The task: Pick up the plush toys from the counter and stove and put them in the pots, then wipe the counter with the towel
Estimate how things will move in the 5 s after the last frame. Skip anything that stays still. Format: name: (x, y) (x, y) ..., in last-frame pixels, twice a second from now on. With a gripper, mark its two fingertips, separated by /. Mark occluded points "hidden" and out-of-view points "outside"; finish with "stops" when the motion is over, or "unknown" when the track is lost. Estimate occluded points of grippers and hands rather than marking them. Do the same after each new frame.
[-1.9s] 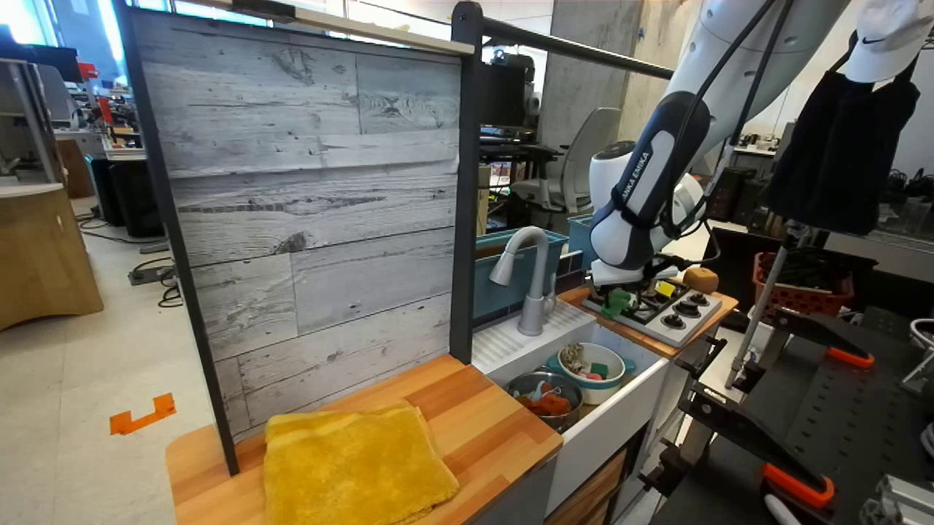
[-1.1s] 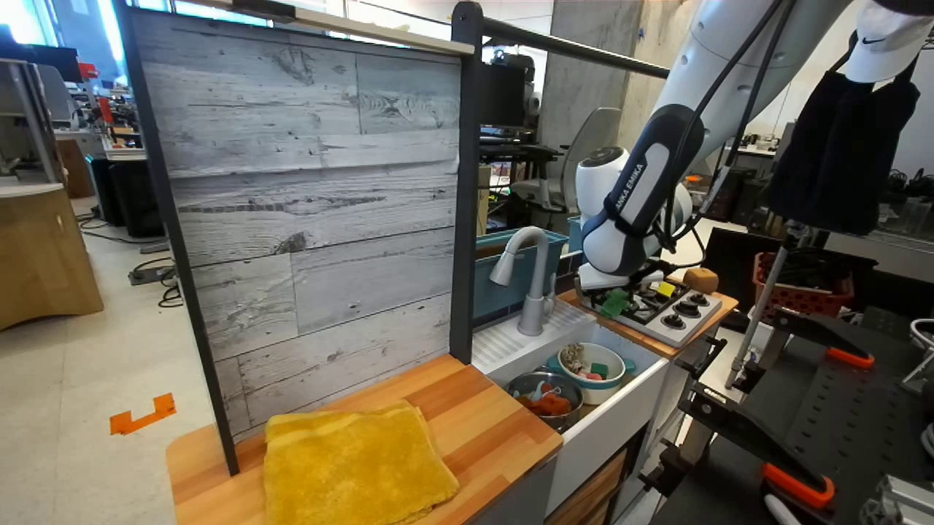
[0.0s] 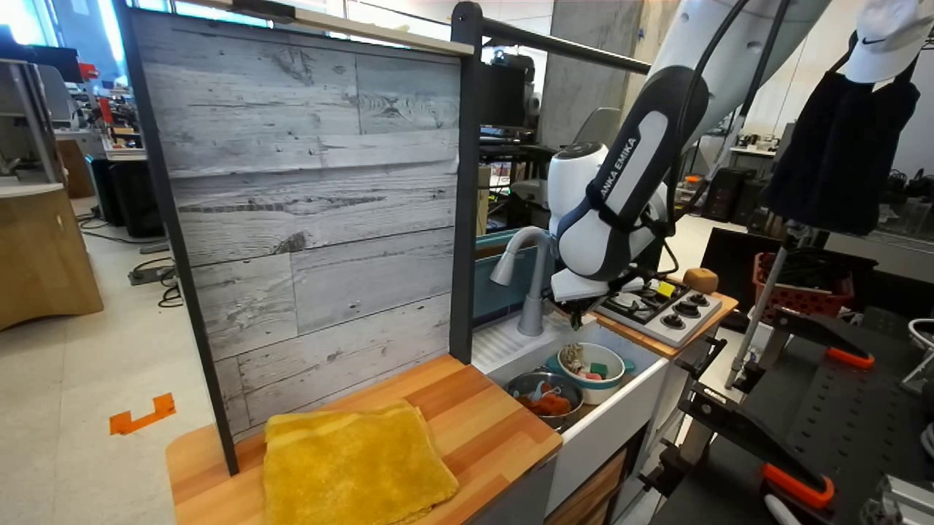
green plush toy: hidden hidden (601, 330) (611, 367) stops
yellow plush toy: (665, 289) (665, 289) (665, 289) (665, 289) (665, 289) (665, 289) (665, 289) (665, 289) (662, 288) (659, 283) (648, 277)
gripper: (580, 323)/(572, 324) (581, 340)/(573, 342) (613, 326)/(596, 331) (641, 295)/(606, 311) (701, 239)/(656, 252) (700, 247)/(654, 257) (717, 266)/(673, 271) (699, 284)/(658, 285) (679, 293)/(649, 293) (666, 293)/(647, 292) (656, 287)/(637, 286)

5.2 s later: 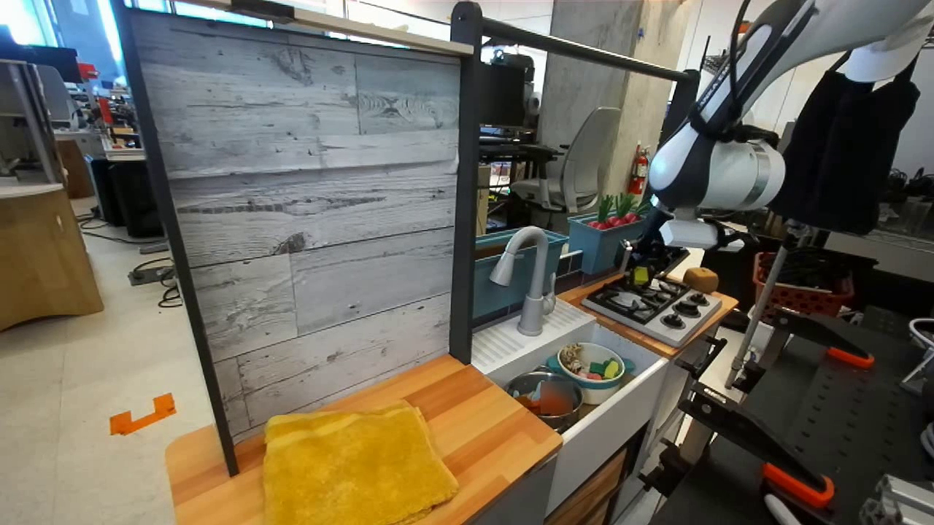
yellow plush toy: (641, 276) (636, 314) (579, 370) stops
gripper: (646, 286)/(628, 286) (644, 324)/(625, 327) (649, 319)/(619, 327) (715, 288)/(695, 305) (722, 273)/(714, 289) (667, 294)/(658, 310) (520, 330)/(493, 349) (510, 343)/(482, 364) (424, 361)/(382, 398) (400, 412)/(350, 458) (414, 446)/(364, 497)

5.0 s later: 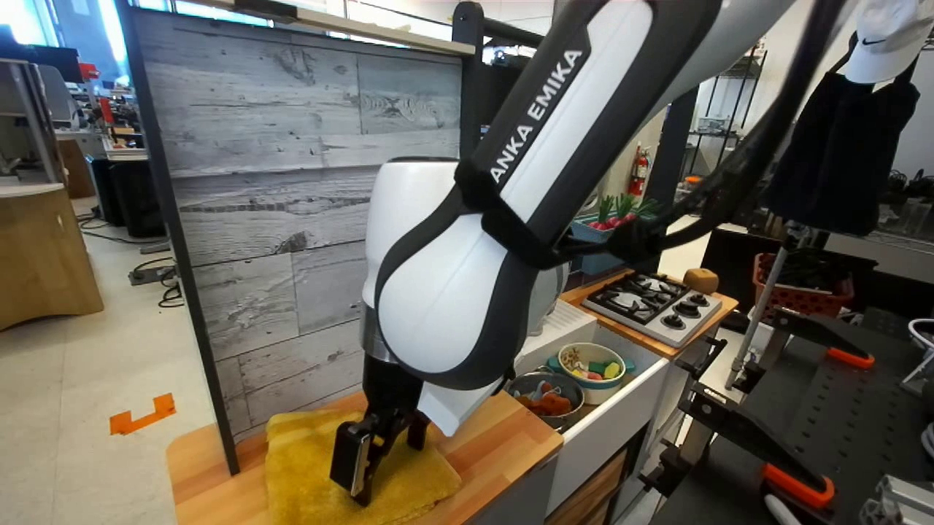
yellow towel: (358, 467) (402, 420) (382, 445) (349, 475) (361, 461) (418, 410) (386, 456) (414, 451) (442, 446) (418, 466) (353, 503)
gripper: (414, 446)/(364, 497) (465, 390)/(422, 421) (445, 434)/(399, 473) (411, 484)/outside (434, 440)/(393, 491) (482, 385)/(446, 421) (437, 461)/(393, 515) (395, 503)/outside (497, 433)/(468, 486) (508, 433)/(482, 477) outside

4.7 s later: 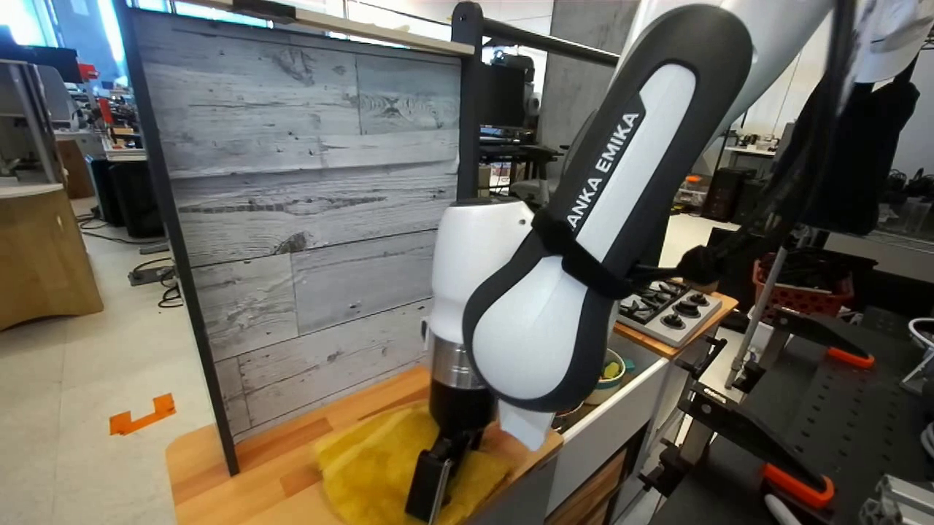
yellow towel: (410, 472) (324, 519) hidden hidden hidden (426, 443) (357, 472) (392, 424) (346, 478) (334, 509) (455, 446)
gripper: (471, 464)/(440, 519) outside (432, 442)/(389, 497) outside (389, 513)/outside (492, 408)/(448, 454) (396, 474)/outside (457, 396)/(413, 439) (450, 443)/(405, 496) outside (516, 421)/(472, 466)

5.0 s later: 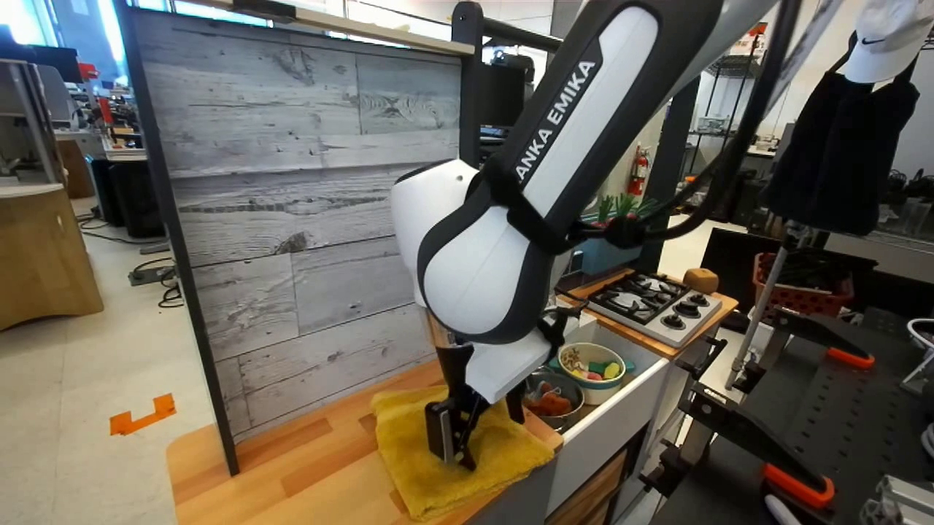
yellow towel: (455, 446) (366, 489) (381, 470) (352, 489) (315, 515) (394, 467) (409, 457) (347, 497) (352, 496) (420, 454) (346, 499)
gripper: (516, 421)/(472, 466) (428, 478)/outside (423, 468)/outside (503, 417)/(462, 462) outside (461, 457)/(410, 513) (481, 407)/(434, 448) outside (460, 448)/(409, 500) (479, 415)/(432, 459) outside

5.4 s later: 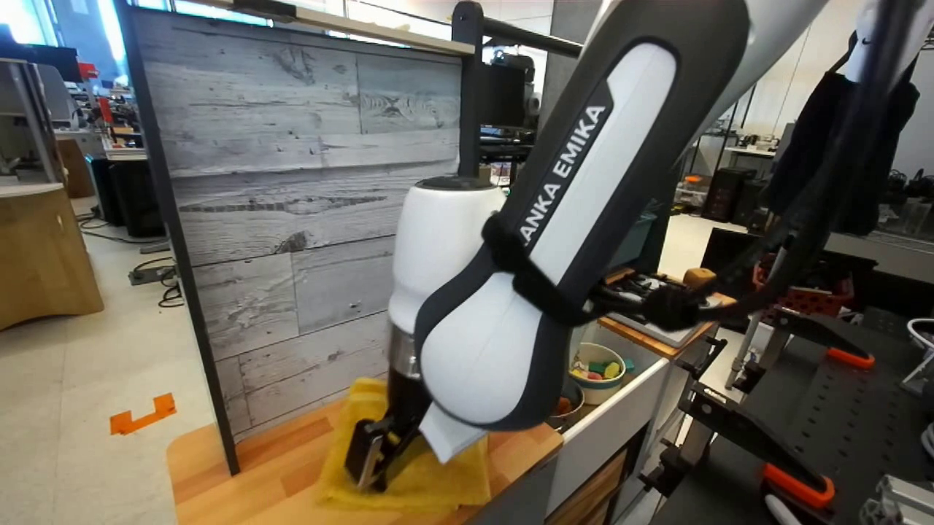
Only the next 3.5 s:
yellow towel: (409, 448) (428, 426) (311, 502) (418, 447) (466, 410) (397, 494) (326, 509) (331, 500)
gripper: (436, 448)/(378, 489) (451, 417)/(397, 449) outside (445, 439)/(381, 461) (485, 429)/(425, 452) outside outside (304, 505)/outside

